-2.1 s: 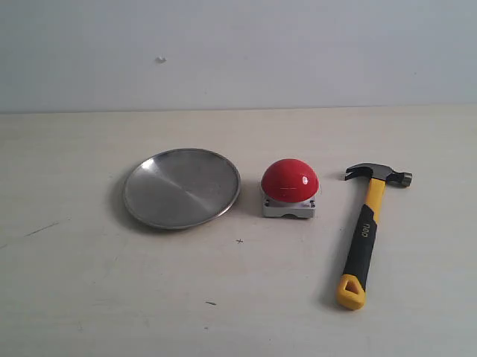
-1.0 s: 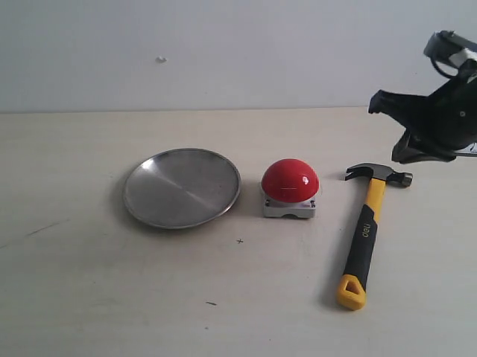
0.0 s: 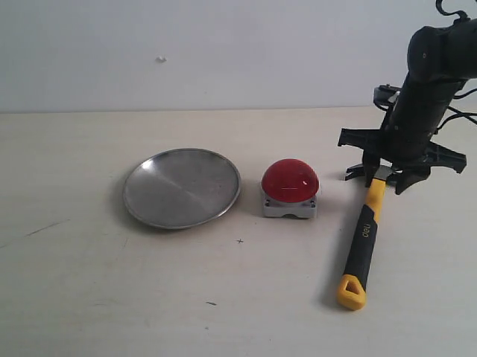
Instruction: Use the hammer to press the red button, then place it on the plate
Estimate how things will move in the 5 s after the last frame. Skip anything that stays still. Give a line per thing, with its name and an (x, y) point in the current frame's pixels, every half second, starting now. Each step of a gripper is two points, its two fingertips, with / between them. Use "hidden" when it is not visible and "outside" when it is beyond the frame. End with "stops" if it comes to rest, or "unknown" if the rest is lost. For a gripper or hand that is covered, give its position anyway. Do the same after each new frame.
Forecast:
yellow and black claw hammer: (367, 231) (367, 231) (367, 231) (376, 216) (398, 144) (406, 147) (410, 169) (402, 157) (399, 148) (397, 154) (393, 161)
robot's left gripper: outside outside outside outside outside outside outside outside outside (270, 177)/(298, 192) (326, 174)/(396, 204)
robot's right gripper: (365, 183)/(397, 192) (358, 192)/(390, 201) (359, 196)/(388, 204) (362, 188)/(382, 192) (382, 94)/(405, 97) (358, 19)/(386, 22) (388, 92)/(416, 93) (386, 76)/(413, 79) (385, 67)/(412, 70) (379, 78)/(406, 81) (376, 84)/(402, 86)

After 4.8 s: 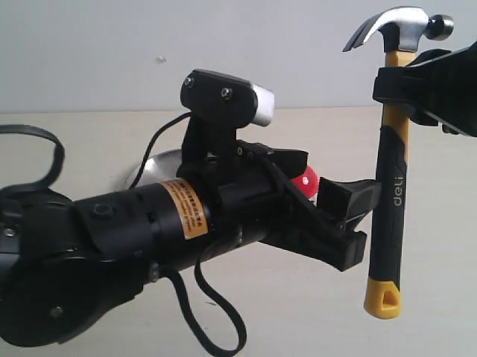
yellow and black claw hammer: (393, 161) (392, 161) (392, 162) (392, 165) (331, 150) (252, 173) (231, 188) (225, 199) (232, 196) (227, 203) (198, 180)
robot's left gripper: (310, 163)/(381, 194) (372, 179)/(447, 210) (397, 192)/(455, 214) (404, 200)/(433, 210) (352, 170)/(374, 175) (236, 186)/(252, 191) (231, 198)/(247, 205) (225, 208)/(242, 215) (229, 210)/(245, 217) (226, 234)/(242, 243) (194, 137)/(214, 142)
robot's right gripper: (376, 84)/(402, 86) (376, 84)/(402, 86) (376, 86)/(402, 88) (376, 90)/(403, 92) (371, 147)/(433, 149) (405, 136)/(432, 132) (473, 165)/(474, 165) outside outside outside outside

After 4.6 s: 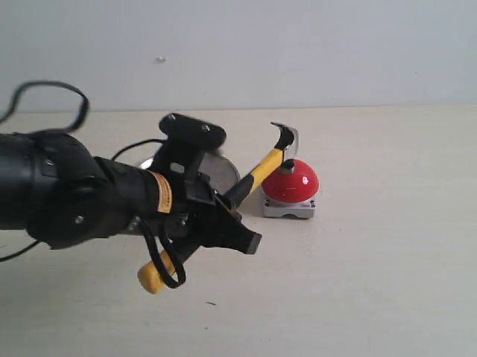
yellow and black claw hammer: (224, 205) (192, 173) (160, 141) (172, 155) (177, 185) (172, 181) (169, 181) (178, 191) stops
robot's left gripper: (223, 213)/(240, 221) (181, 142)/(201, 145) (168, 153)/(184, 150) (185, 167)/(196, 160) (189, 196)/(200, 190) (181, 196)/(192, 190) (176, 194)/(188, 188) (170, 200)/(189, 193) (132, 163)/(138, 162) outside outside

